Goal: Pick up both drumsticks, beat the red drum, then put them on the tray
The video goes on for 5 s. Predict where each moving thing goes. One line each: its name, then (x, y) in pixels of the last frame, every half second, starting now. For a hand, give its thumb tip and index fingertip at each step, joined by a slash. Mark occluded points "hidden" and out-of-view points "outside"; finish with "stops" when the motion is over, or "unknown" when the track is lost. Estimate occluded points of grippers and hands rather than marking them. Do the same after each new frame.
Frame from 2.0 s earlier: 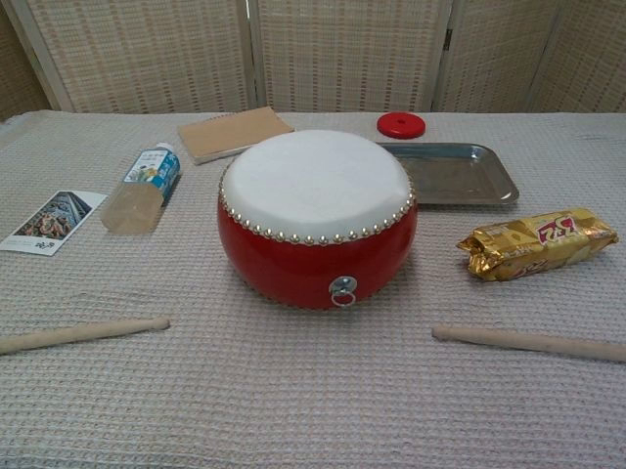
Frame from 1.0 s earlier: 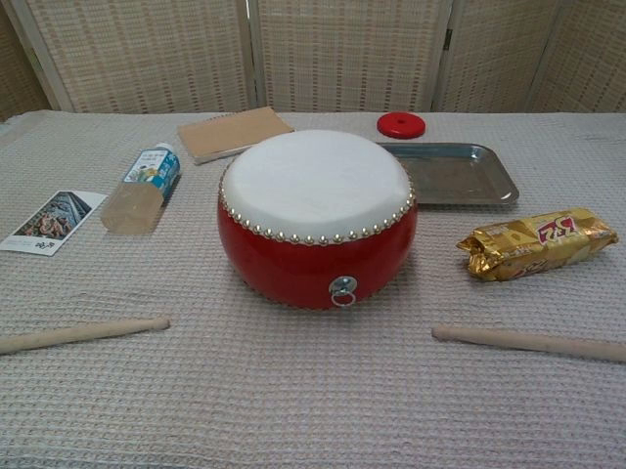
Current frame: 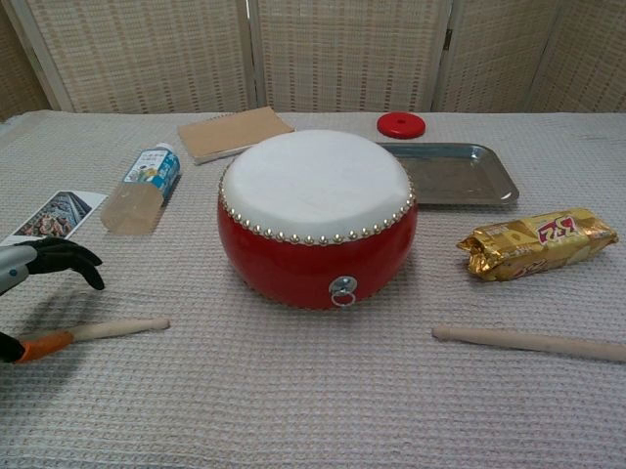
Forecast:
wooden drumstick: (63, 336) (63, 336) (61, 324) (39, 250) (18, 231) (8, 241) (3, 260) (1, 274) (0, 288) (2, 302) (2, 287)
left robot hand: (69, 336)/(100, 286) (95, 347)/(111, 312) (97, 335)/(105, 316) (62, 239)/(67, 234) (10, 195)/(13, 181) (0, 189)/(9, 164) (5, 186)/(0, 178) (20, 210)/(2, 202) (40, 244)/(12, 233) (57, 267)/(21, 263) (76, 275)/(27, 278)

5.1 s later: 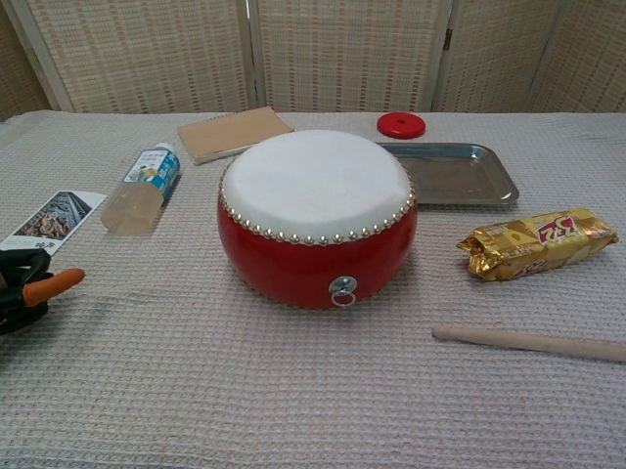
wooden drumstick: (2, 281) (8, 230) (2, 191) (2, 154) (2, 156) (2, 151) (1, 136) (2, 134) (2, 142) (2, 149) (2, 151)
wooden drumstick: (541, 343) (541, 343) (541, 343) (541, 343) (541, 343) (545, 329) (553, 305) (564, 252) (589, 237) stops
left robot hand: (80, 275)/(27, 279) (66, 263)/(16, 274) (30, 247)/(0, 246) outside outside outside outside outside outside outside outside
right robot hand: outside outside outside (540, 333)/(515, 289) (514, 346)/(491, 309) (506, 332)/(487, 302) (522, 296)/(508, 270) (578, 226)/(557, 202) (617, 197)/(586, 169) (604, 216)/(568, 192) (559, 270)/(567, 258)

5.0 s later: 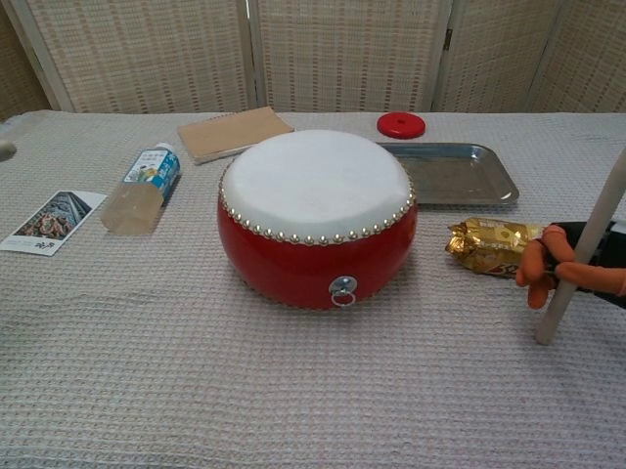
wooden drumstick: (2, 151) (2, 154) (2, 157) (2, 154) (34, 149) (107, 148) (173, 139) (184, 149) (172, 119) (171, 127) (182, 164)
wooden drumstick: (591, 236) (566, 235) (536, 245) (535, 229) (527, 151) (474, 91) (427, 120) (435, 124) (433, 139) (426, 129) (417, 90)
left robot hand: outside outside outside outside outside (108, 181)/(61, 166) (155, 171)/(115, 155) (161, 174)/(127, 159) (153, 149)/(113, 135) (150, 154)/(112, 139) (161, 187)/(127, 173)
right robot hand: (559, 270)/(567, 258) (516, 304)/(573, 288) (494, 292)/(565, 289) (505, 262)/(576, 258) (519, 181)/(582, 162) (487, 116)/(524, 90) (448, 136)/(464, 114) (453, 140)/(471, 117) (451, 155)/(466, 136) (444, 145)/(462, 126) (438, 112)/(459, 89)

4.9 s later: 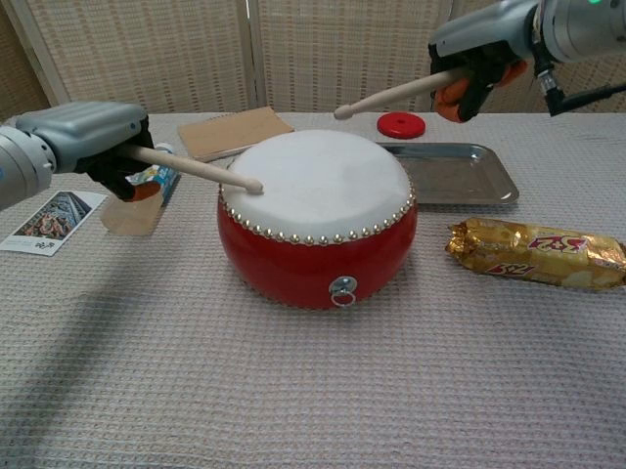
wooden drumstick: (178, 164) (197, 165) (199, 121) (202, 152) (201, 146) (189, 118) (164, 101) (135, 96) (115, 97) (111, 93) (117, 83)
wooden drumstick: (421, 87) (405, 102) (424, 140) (409, 76) (411, 143) (419, 119) (445, 84) (455, 91) (442, 120) (440, 160) (446, 194)
left robot hand: (158, 187)/(123, 172) (174, 189)/(140, 176) (177, 149)/(140, 135) (177, 177)/(143, 163) (178, 172)/(143, 157) (169, 147)/(132, 133) (149, 133)/(108, 119) (124, 130)/(79, 116) (108, 131)/(62, 117) (104, 128)/(58, 114) (110, 118)/(64, 104)
right robot hand: (441, 109)/(462, 86) (427, 122)/(449, 100) (442, 155)/(462, 136) (431, 99)/(454, 76) (429, 159)/(447, 140) (438, 137)/(459, 117) (463, 108)/(487, 87) (471, 113)/(491, 95) (459, 139)/(469, 124) (449, 169)/(441, 139) (442, 174)/(416, 121)

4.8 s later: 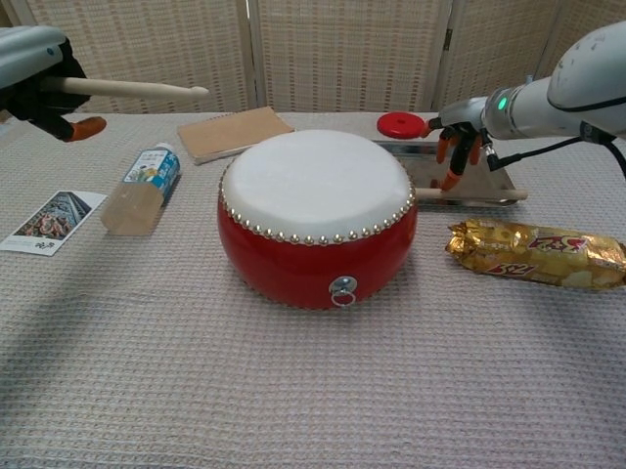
wooden drumstick: (110, 88) (127, 75) (186, 61) (233, 71) (250, 82) (264, 87) (273, 93) (277, 90) (282, 89) (287, 85) (293, 85)
left robot hand: (103, 123)/(57, 109) (121, 111)/(74, 97) (168, 98)/(125, 82) (207, 106)/(174, 89) (216, 113)/(188, 93) (226, 115)/(201, 96) (233, 119)/(209, 99) (235, 122)/(214, 108) (235, 124)/(218, 116) (233, 129)/(218, 122) (229, 128)/(215, 120)
right robot hand: (444, 188)/(423, 134) (439, 154)/(406, 103) (459, 67)/(407, 18) (365, 110)/(337, 76) (310, 111)/(295, 78) (281, 120)/(271, 80) (268, 118)/(267, 82) (267, 111)/(267, 78) (270, 109)/(271, 77) (281, 108)/(281, 75) (289, 109)/(289, 75)

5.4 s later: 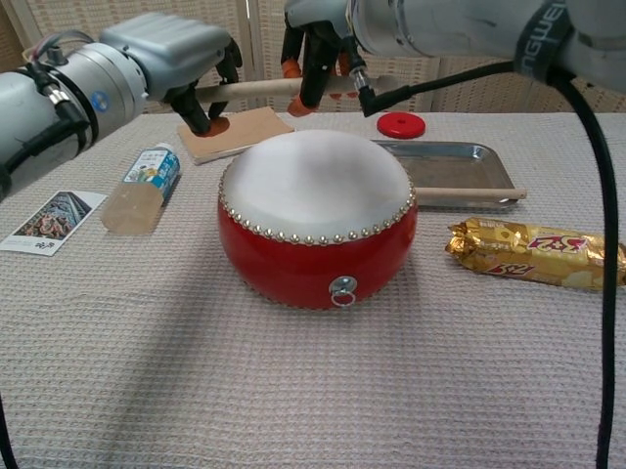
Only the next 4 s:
wooden drumstick: (296, 87) (301, 86) (367, 70) (447, 77) (464, 117) (450, 155) (450, 176) stops
left robot hand: (226, 124)/(213, 115) (216, 135)/(243, 48) (186, 133)/(212, 42) (147, 133)/(169, 41) (119, 135)/(138, 42) (99, 137)/(116, 45) (89, 129)/(101, 35) (35, 119)/(36, 20) outside
right robot hand: (292, 111)/(292, 77) (309, 110)/(308, 75) (374, 94)/(374, 60) (452, 99)/(454, 68) (473, 132)/(470, 108) (465, 159)/(452, 139) (481, 154)/(454, 114) (550, 124)/(515, 66) outside

